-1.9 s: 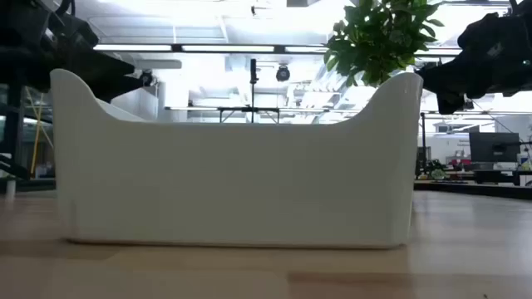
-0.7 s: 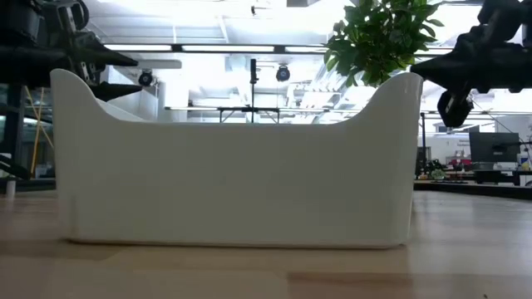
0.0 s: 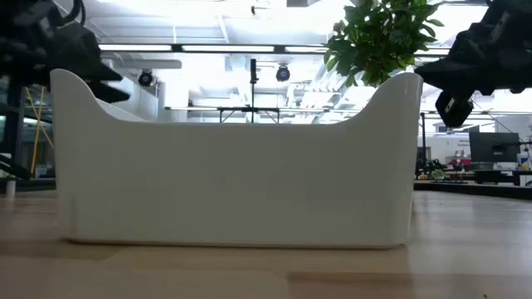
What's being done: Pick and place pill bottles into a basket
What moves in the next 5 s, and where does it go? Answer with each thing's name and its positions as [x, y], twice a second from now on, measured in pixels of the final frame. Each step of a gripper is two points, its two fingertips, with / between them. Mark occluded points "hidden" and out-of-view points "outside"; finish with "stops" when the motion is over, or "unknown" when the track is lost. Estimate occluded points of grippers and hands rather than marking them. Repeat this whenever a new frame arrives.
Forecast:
orange pill bottle: hidden hidden hidden hidden hidden hidden hidden [350, 124] [342, 109] [330, 83] [318, 90]
robot's left gripper: [126, 101]/[118, 81] [135, 86]/[129, 70] [140, 88]/[136, 72] [141, 90]/[138, 75] stops
robot's right gripper: [414, 75]/[413, 77] [406, 78]/[401, 93] [389, 116]/[383, 128] [372, 131]/[367, 144] [365, 147]/[364, 158] [361, 164]/[362, 173] [362, 164]/[363, 172] [359, 147]/[361, 156] [309, 18]/[313, 43] [318, 11]/[319, 45] [302, 74]/[309, 99]

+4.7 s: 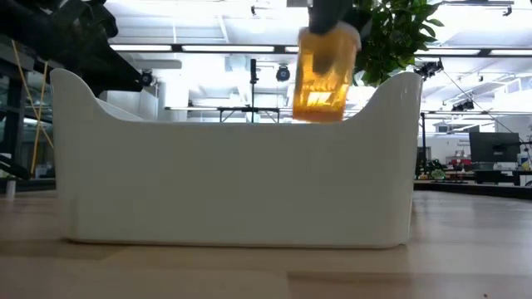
orange pill bottle: [325, 73] [314, 102] [311, 128] [317, 144] [318, 148] hidden hidden hidden hidden hidden hidden
robot's right gripper: [318, 41]/[318, 74] [290, 83]/[300, 105] [299, 92]/[308, 113] [306, 115]/[316, 134] [305, 108]/[319, 137] [274, 54]/[290, 87] [298, 99]/[311, 106] [304, 133]/[321, 135] [310, 142]/[328, 142] [308, 142]/[326, 143] [309, 155]/[326, 154]

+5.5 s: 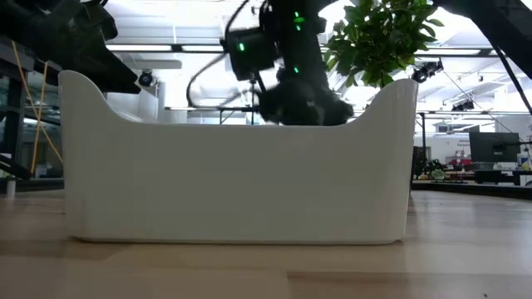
white pill bottle: hidden hidden hidden hidden hidden hidden [294, 40] [295, 81] [294, 124] [288, 170] [288, 170]
robot's right gripper: [322, 169]/[337, 167] [326, 192]/[340, 188] [316, 194]/[330, 190] [313, 193]/[321, 192] [312, 178]/[321, 178] [297, 103]/[307, 113] [284, 29]/[297, 56] [279, 91]/[295, 115] [283, 124]/[298, 143] [269, 117]/[290, 147] [242, 65]/[262, 96]

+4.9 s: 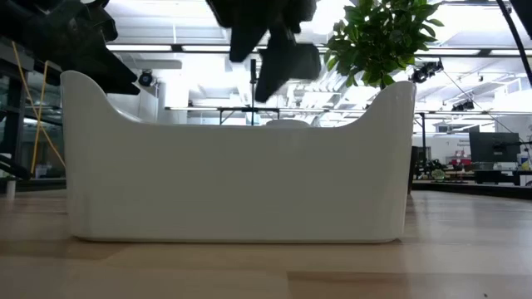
white pill bottle: hidden hidden hidden hidden hidden hidden hidden hidden [261, 81] [250, 90] [237, 102]
robot's right gripper: [238, 66]/[259, 102] [261, 91]/[279, 102] [263, 104]/[283, 115] [262, 142]/[283, 150] [260, 151]/[280, 158] [257, 177]/[278, 181] [260, 180]/[273, 183] [266, 163]/[279, 167] [257, 92]/[269, 102] [237, 50]/[251, 71] [235, 95]/[252, 115]

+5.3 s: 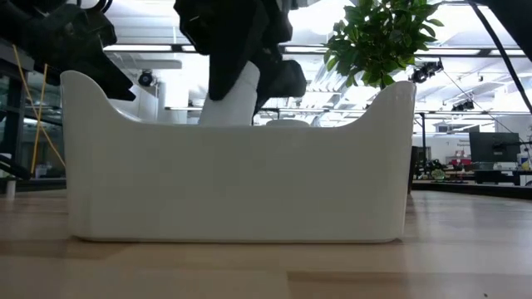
white pill bottle: [229, 110] [226, 129] [223, 148] [221, 159] hidden hidden hidden hidden hidden hidden hidden
robot's right gripper: [221, 102]/[240, 123] [218, 116]/[236, 138] [213, 133]/[231, 151] [204, 127]/[230, 154] [171, 74]/[198, 110] [171, 68]/[193, 91] [166, 100]/[189, 121] [158, 124]/[184, 143] [159, 148]/[185, 163] [152, 142]/[178, 159] [152, 141]/[177, 160]

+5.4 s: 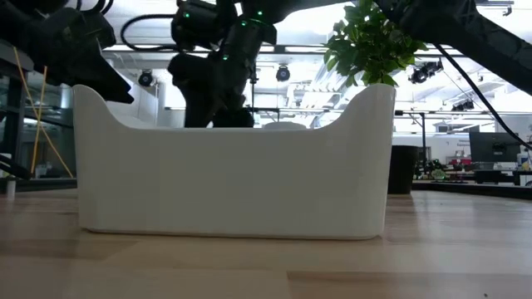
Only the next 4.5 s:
white plastic basket: [234, 170] [234, 170] [234, 170] [234, 170] [234, 170] [234, 170] [234, 170] [234, 170] [240, 170] [250, 169]
white pill bottle: hidden hidden hidden hidden hidden hidden [238, 55] [247, 80] [266, 133] [285, 141]
robot's right gripper: [184, 147]/[204, 158] [216, 152]/[230, 158] [219, 158]/[233, 164] [225, 158]/[230, 163] [225, 149]/[230, 154] [232, 91]/[238, 100] [231, 13]/[236, 34] [243, 45]/[250, 67] [276, 105]/[283, 125] [267, 77]/[277, 116]

